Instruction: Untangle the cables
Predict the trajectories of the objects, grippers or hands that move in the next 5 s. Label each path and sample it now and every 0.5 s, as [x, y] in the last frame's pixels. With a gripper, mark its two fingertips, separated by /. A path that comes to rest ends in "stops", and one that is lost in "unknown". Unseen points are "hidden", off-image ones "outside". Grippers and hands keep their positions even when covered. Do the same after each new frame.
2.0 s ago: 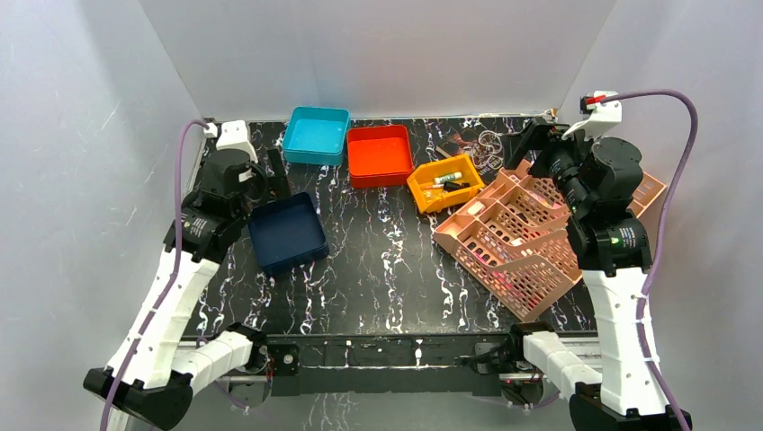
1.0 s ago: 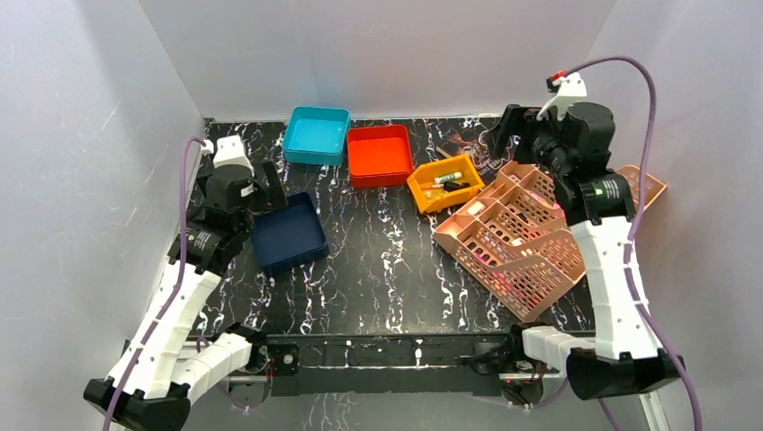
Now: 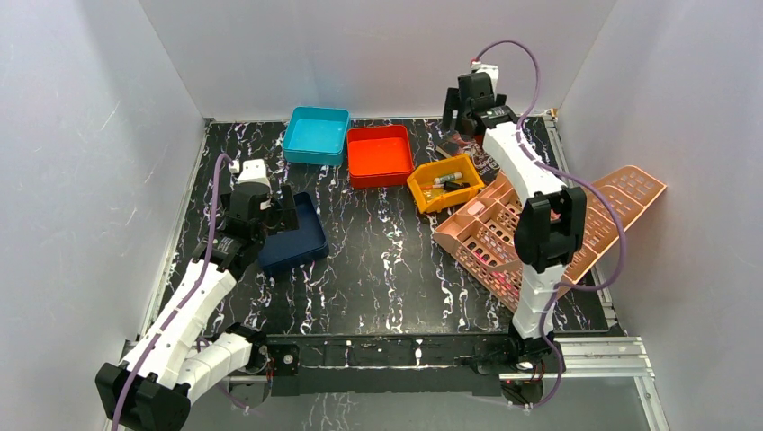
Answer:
tangled bundle of thin cables: [488, 150] [488, 150] [488, 150] hidden hidden hidden hidden hidden [404, 131] [380, 222] [383, 259]
white cable: hidden hidden hidden hidden hidden hidden hidden hidden [403, 129] [379, 217] [377, 250]
thin dark brown cable: hidden hidden hidden hidden hidden hidden hidden hidden [402, 131] [380, 223] [383, 261]
robot's right gripper: [453, 122]/[486, 127] [472, 125]/[501, 134] [472, 141]/[498, 155] [474, 145]/[498, 161] [478, 149]/[486, 154] [485, 149]/[486, 150] [493, 121]/[494, 121] [458, 106]/[459, 106] [407, 114]/[409, 114] [382, 177]/[383, 176] [381, 244]/[402, 236]

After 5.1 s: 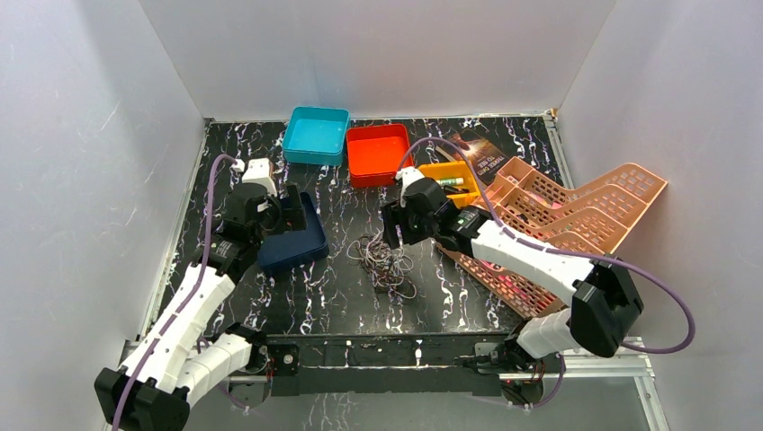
white cable: [377, 254] [377, 254] [377, 254] [377, 254] [377, 253] [378, 251] [378, 254] [377, 251] [376, 242] [377, 234] [379, 233]
thin dark brown cable: [384, 265] [384, 265] [384, 265] [384, 265] [384, 265] [384, 265] [384, 265] [382, 265] [377, 262] [374, 253] [375, 252]
robot's left gripper: [267, 212]/[302, 209] [323, 221]/[350, 218] [359, 239]/[373, 242] [366, 243]/[378, 246] [373, 238]/[374, 238] [369, 226]/[374, 229] [377, 237]/[386, 242] [379, 238]/[379, 238] [375, 209]/[375, 209] [376, 192]/[376, 192] [380, 193]/[380, 193]
robot's right gripper: [384, 238]/[408, 228] [401, 240]/[425, 236] [408, 247]/[428, 249] [407, 247]/[427, 249] [409, 247]/[428, 249] [409, 246]/[429, 248] [410, 246]/[430, 248] [411, 246]/[431, 248] [405, 235]/[429, 235] [387, 224]/[409, 208] [373, 208]/[395, 192]

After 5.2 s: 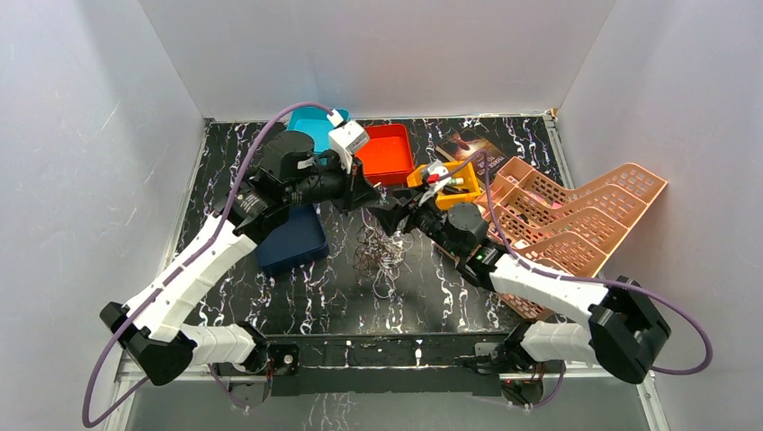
tangled bundle of thin cables: [379, 252] [380, 249] [383, 250] [387, 252] [387, 257] [376, 253] [381, 265] [388, 282] stops
white cable: [379, 233] [377, 216] [378, 211] [381, 208] [381, 216] [373, 214] [368, 192] [364, 167] [354, 174] stops
thin dark brown cable: [376, 252] [378, 247] [377, 246] [380, 246] [379, 253] [367, 249] [372, 261] [381, 277] stops
robot's left gripper: [380, 193]/[380, 193] [382, 163]/[382, 163] [373, 148]/[373, 148] [375, 139]/[375, 139] [371, 164]/[371, 164] [376, 166]/[376, 166] [372, 134]/[372, 134] [361, 102]/[361, 102] [350, 114]/[350, 114] [341, 115]/[341, 115] [295, 120]/[295, 120]
robot's right gripper: [370, 206]/[392, 191] [362, 211]/[379, 203] [370, 225]/[384, 220] [375, 229]/[390, 224] [375, 215]/[395, 206] [373, 220]/[394, 211] [374, 235]/[393, 228] [392, 261]/[412, 255] [397, 235]/[419, 224] [403, 242]/[424, 231] [401, 245]/[423, 235]

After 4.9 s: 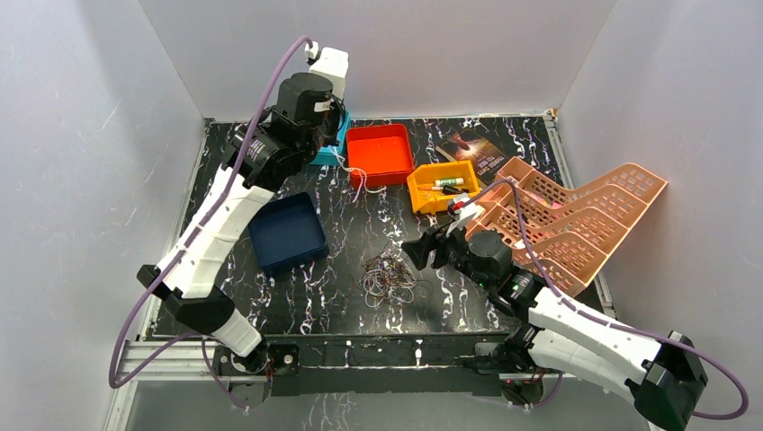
white cable: [351, 171] [330, 187] [307, 200] [286, 211] [283, 200] [281, 203] [287, 219] [283, 239] stops
robot's left gripper: [325, 117]/[325, 117] [265, 128]/[265, 128] [249, 148]/[249, 148] [260, 174]/[260, 174] [267, 170]/[267, 170] [255, 145]/[255, 145] [255, 146]/[255, 146] [271, 189]/[271, 189] [286, 227]/[286, 227] [292, 228]/[299, 228] [286, 209]/[302, 210]

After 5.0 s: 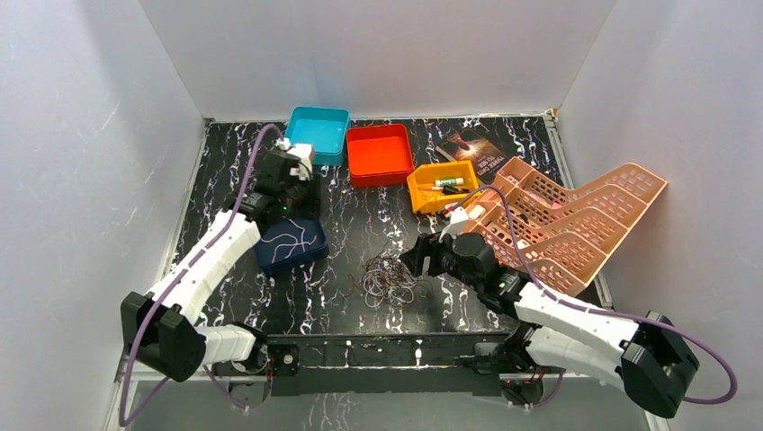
thin dark brown cable: [379, 275] [379, 275] [379, 275] [379, 275] [379, 275] [379, 275] [379, 275] [379, 265] [379, 251] [377, 241] [376, 233]
robot's left gripper: [308, 208]/[323, 210] [325, 255]/[337, 253] [342, 278]/[355, 275] [353, 276]/[359, 275] [353, 273]/[353, 273] [349, 274]/[355, 274] [356, 275]/[356, 275] [361, 237]/[361, 237] [368, 211]/[368, 211] [369, 191]/[369, 191] [375, 179]/[375, 179]
robot's right gripper: [401, 255]/[424, 248] [404, 258]/[428, 254] [404, 259]/[427, 255] [404, 259]/[427, 256] [404, 259]/[427, 256] [404, 259]/[427, 256] [404, 257]/[427, 254] [403, 254]/[427, 247] [396, 242]/[419, 227] [382, 256]/[399, 230] [359, 226]/[376, 206]

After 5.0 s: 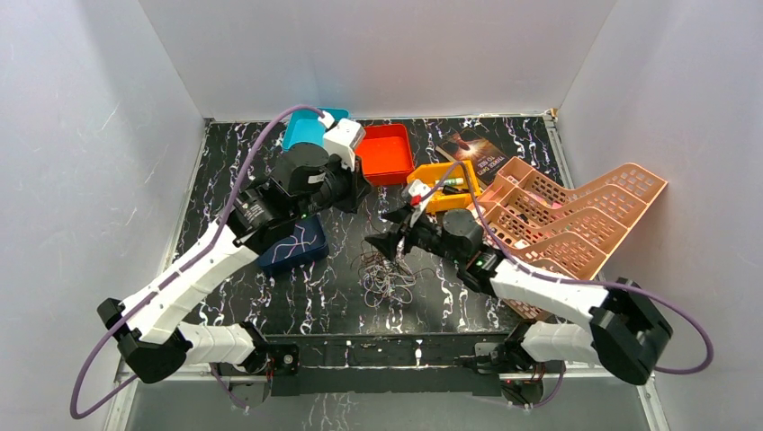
tangled bundle of thin cables: [386, 277] [386, 277] [388, 283] [391, 289] stops
thin dark brown cable: [376, 235] [378, 205] [377, 189] [374, 165] [362, 134] [352, 111] [352, 102] [356, 108] [359, 112] [347, 109] [334, 105]
robot's left gripper: [372, 186]/[372, 186] [381, 151]/[381, 151] [385, 129]/[385, 129] [374, 101]/[374, 101] [340, 41]/[340, 41] outside outside outside outside outside [310, 43]/[310, 43]
robot's right gripper: [366, 236]/[383, 214] [355, 227]/[369, 215] [369, 250]/[382, 242] [387, 266]/[400, 260] [390, 268]/[404, 261] [391, 269]/[404, 262] [391, 273]/[406, 265] [389, 268]/[404, 259] [388, 236]/[412, 221] [388, 232]/[400, 225] [403, 229]/[404, 229]

